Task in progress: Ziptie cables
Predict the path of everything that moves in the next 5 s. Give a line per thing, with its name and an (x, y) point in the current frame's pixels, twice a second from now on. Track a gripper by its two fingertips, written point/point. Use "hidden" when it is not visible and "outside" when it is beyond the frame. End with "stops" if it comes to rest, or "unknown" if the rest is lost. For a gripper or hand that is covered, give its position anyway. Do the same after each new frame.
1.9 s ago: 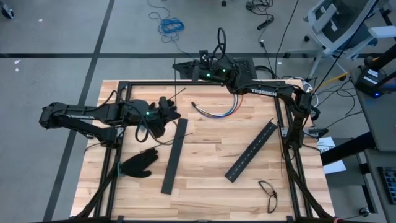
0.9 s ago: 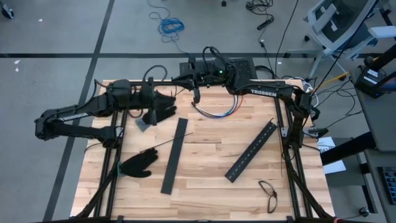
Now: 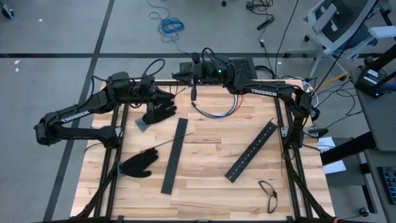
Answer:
robot's left gripper: (174, 95)/(174, 96) (174, 94)/(174, 96) (174, 93)/(174, 95) (173, 90)/(174, 92) (169, 85)/(170, 87) (171, 88)/(171, 90) (170, 86)/(171, 89) (170, 85)/(170, 85) (181, 101)/(181, 101) (171, 101)/(171, 101) (172, 101)/(172, 101)
robot's right gripper: (173, 75)/(173, 75) (173, 75)/(173, 75) (173, 75)/(173, 75) (173, 75)/(173, 75) (173, 75)/(173, 75) (174, 80)/(174, 80) (175, 80)/(175, 80) (173, 72)/(173, 72) (170, 78)/(170, 78) (170, 82)/(170, 82) (168, 85)/(168, 85)

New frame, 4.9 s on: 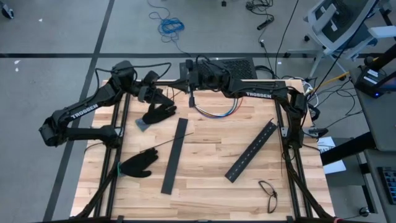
robot's left gripper: (171, 102)/(171, 102) (172, 101)/(172, 101) (172, 101)/(172, 101) (172, 100)/(172, 100) (172, 100)/(172, 100) (171, 95)/(171, 95) (170, 90)/(170, 90) stops

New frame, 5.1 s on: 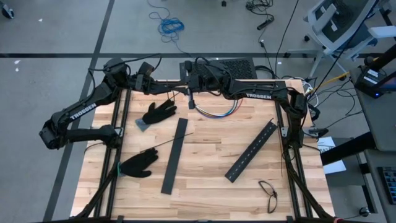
robot's left gripper: (170, 89)/(169, 89) (171, 92)/(170, 92) (172, 92)/(170, 92) (163, 88)/(161, 88) (160, 79)/(159, 81) (163, 81)/(162, 83) stops

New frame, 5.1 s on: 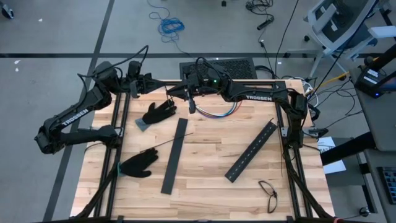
black zip tie: (169, 100) (169, 98) (167, 94) (164, 89) (161, 87) (157, 85) (153, 82) (155, 78) (157, 76) (161, 75) (158, 81)
robot's left gripper: (165, 82)/(165, 82) (162, 77)/(162, 77) (157, 72)/(157, 72) (153, 69)/(153, 69) (145, 63)/(145, 63) (137, 60)/(137, 60) (130, 58)/(130, 58) (135, 58)/(135, 58) (138, 55)/(138, 55) (145, 59)/(145, 59) (142, 59)/(142, 59)

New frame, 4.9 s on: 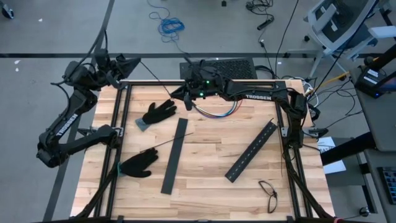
black zip tie: (158, 81) (158, 82) (157, 81) (156, 76) (156, 71) (156, 76) (157, 103) (168, 105) (177, 106) (181, 105) (186, 105)
robot's left gripper: (142, 59)/(142, 59) (143, 59)/(143, 59) (144, 56)/(144, 56) (143, 58)/(143, 58) (141, 53)/(141, 53) (146, 61)/(146, 61) (157, 85)/(157, 85) (170, 89)/(170, 89) (179, 91)/(179, 91) (181, 86)/(181, 86) (182, 88)/(182, 88)
robot's right gripper: (171, 95)/(172, 94) (169, 94)/(171, 91) (168, 95)/(169, 91) (169, 93)/(171, 88) (172, 88)/(173, 85) (170, 91)/(169, 87) (174, 91)/(174, 87) (195, 109)/(198, 103) (201, 114)/(204, 108) (197, 111)/(200, 106) (201, 110)/(206, 106)

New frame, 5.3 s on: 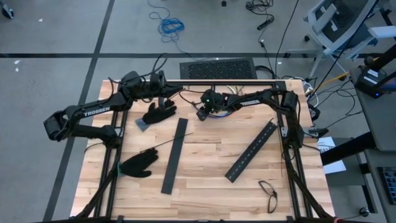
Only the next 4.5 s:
black zip tie: (188, 104) (179, 108) (170, 112) (170, 105) (170, 90) (166, 86) (167, 101) (168, 116) (175, 113) (175, 112)
bundle of colored cables: (222, 108) (222, 109) (222, 111) (218, 116) (212, 123) (208, 128) stops
robot's left gripper: (182, 88)/(182, 88) (181, 94)/(181, 94) (167, 99)/(167, 99) (164, 89)/(164, 89) (158, 73)/(158, 73) (152, 70)/(152, 70) (157, 88)/(157, 88) (167, 98)/(167, 98) (174, 95)/(174, 95) (169, 93)/(169, 93)
robot's right gripper: (199, 109)/(203, 105) (198, 111)/(202, 108) (198, 118)/(199, 118) (196, 122)/(196, 122) (188, 133)/(188, 133) (186, 136)/(186, 136) (192, 138)/(192, 138) (190, 133)/(190, 133) (189, 132)/(189, 132) (191, 130)/(191, 130)

